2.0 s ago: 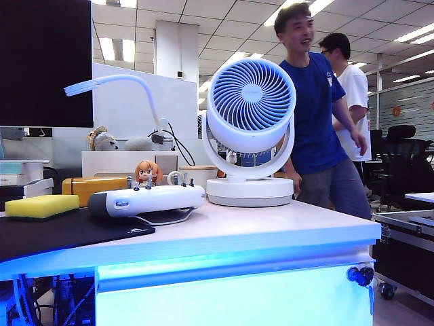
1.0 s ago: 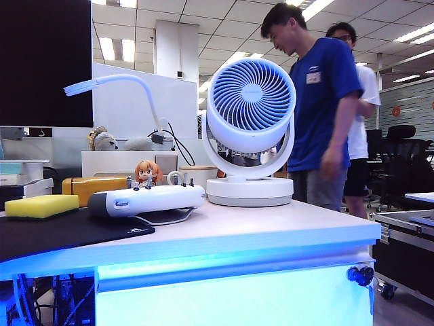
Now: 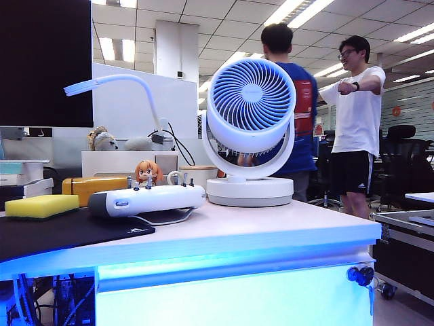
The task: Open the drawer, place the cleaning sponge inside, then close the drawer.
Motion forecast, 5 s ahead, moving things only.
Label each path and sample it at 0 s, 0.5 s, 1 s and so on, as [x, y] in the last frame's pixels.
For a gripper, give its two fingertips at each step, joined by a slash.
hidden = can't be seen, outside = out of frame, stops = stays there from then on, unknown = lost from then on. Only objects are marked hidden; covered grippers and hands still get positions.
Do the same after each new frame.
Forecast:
robot's right gripper: outside outside [400, 55]/[402, 57] [374, 89]/[376, 91] [343, 136]/[345, 138] [339, 192]/[340, 195] [352, 219]/[353, 222] [347, 214]/[363, 269] [337, 197]/[352, 255] [334, 195]/[349, 249] [335, 208]/[351, 262]

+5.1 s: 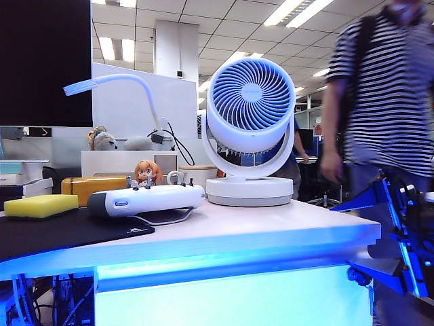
robot's right gripper: [335, 211]/[351, 265] [327, 201]/[342, 252] [324, 199]/[337, 249] [320, 195]/[331, 246] [320, 196]/[331, 247] [327, 199]/[341, 248] [326, 198]/[339, 247] [327, 220]/[343, 272] [322, 202]/[335, 250] [320, 202]/[332, 250] [320, 199]/[333, 249]

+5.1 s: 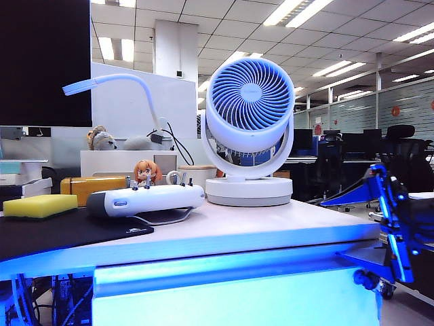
white drawer: [237, 295] [244, 297] [250, 298] [257, 299] stops
robot's right gripper: [322, 200]/[335, 250] [327, 205]/[341, 259] [331, 208]/[346, 266] [351, 214]/[370, 280] [383, 216]/[405, 287] [384, 210]/[388, 228] [377, 143]/[377, 146] [322, 99]/[322, 102] [304, 119]/[306, 120] [324, 180]/[326, 181] [330, 234]/[332, 235]

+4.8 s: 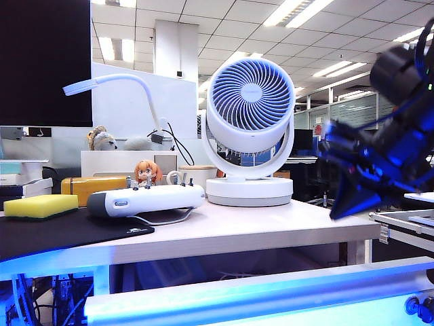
white drawer: [260, 300] [260, 300] [262, 301] [268, 304] [271, 306] stops
robot's left gripper: outside outside outside outside outside outside outside outside [7, 42]/[12, 42] outside/[52, 123] outside/[42, 155]
robot's right gripper: [330, 215]/[332, 216] [336, 258]/[338, 259] [344, 273]/[346, 274] [358, 291]/[360, 291] [378, 311]/[381, 312] [363, 266]/[365, 267] [290, 124]/[291, 125] [228, 39]/[230, 40] outside outside outside

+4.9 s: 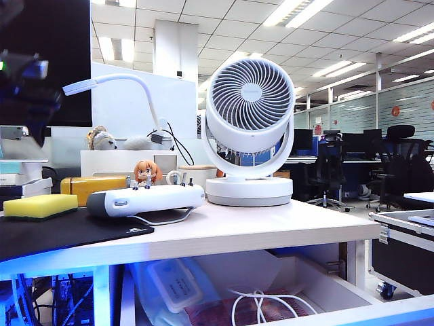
yellow and green sponge: [41, 207] [41, 207] [41, 207] [42, 205] [42, 160] [102, 114] [171, 122] [218, 215] [221, 267] [226, 314] hidden
robot's left gripper: outside/[43, 148] [4, 172]/[53, 175] [13, 196]/[61, 199] [36, 208]/[43, 208] [37, 172]/[39, 172] [84, 97]/[86, 96] [168, 115]/[170, 114] [210, 222]/[213, 222] [211, 266]/[213, 266] [209, 241]/[256, 237] [226, 229]/[244, 226]

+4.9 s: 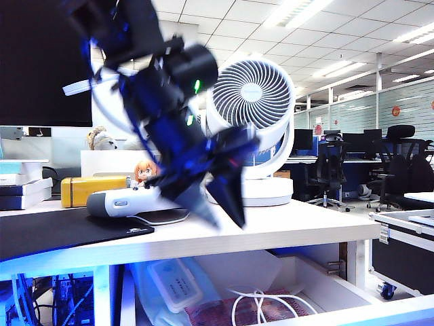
robot's left gripper: [221, 235]/[248, 232] [229, 87]/[231, 87] outside outside outside outside outside outside outside outside outside
robot's right gripper: outside outside outside [297, 99]/[300, 100] [327, 184]/[330, 185] [374, 252]/[377, 252] [425, 254]/[427, 254] [432, 294]/outside [423, 319]/[425, 319] [410, 324]/[412, 324] [390, 318]/[392, 317]

